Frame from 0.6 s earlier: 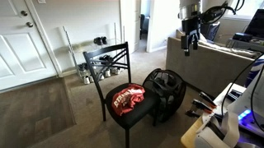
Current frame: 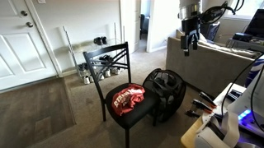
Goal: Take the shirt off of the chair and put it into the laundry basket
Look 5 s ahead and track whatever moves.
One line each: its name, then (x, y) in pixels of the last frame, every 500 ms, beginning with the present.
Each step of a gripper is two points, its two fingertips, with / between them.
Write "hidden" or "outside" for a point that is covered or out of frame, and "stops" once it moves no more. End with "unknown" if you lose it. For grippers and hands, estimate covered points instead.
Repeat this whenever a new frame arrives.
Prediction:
gripper: (195, 50)/(187, 56) (179, 57)/(171, 62) (166, 64)/(157, 68) (161, 67)/(152, 72) (161, 67)/(152, 72) (154, 80)/(144, 82) (141, 92)/(130, 91) (133, 93)/(123, 89) (136, 95)/(127, 91) (136, 96)/(127, 91) (135, 97)/(128, 93)

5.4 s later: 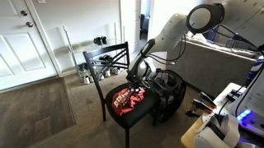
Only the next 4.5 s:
red shirt with white lettering: (128, 100) (129, 96) (132, 87) (139, 72) (147, 63) (154, 64) (165, 64) (169, 60) (170, 69) (166, 87)
gripper: (132, 96)/(129, 94) (129, 91)/(129, 90) (132, 75)/(132, 74) (139, 53)/(138, 52) (146, 47)/(146, 47) (155, 49)/(155, 49) (165, 49)/(165, 48) (170, 45)/(170, 45) (174, 44)/(174, 42) (174, 47)/(173, 40)

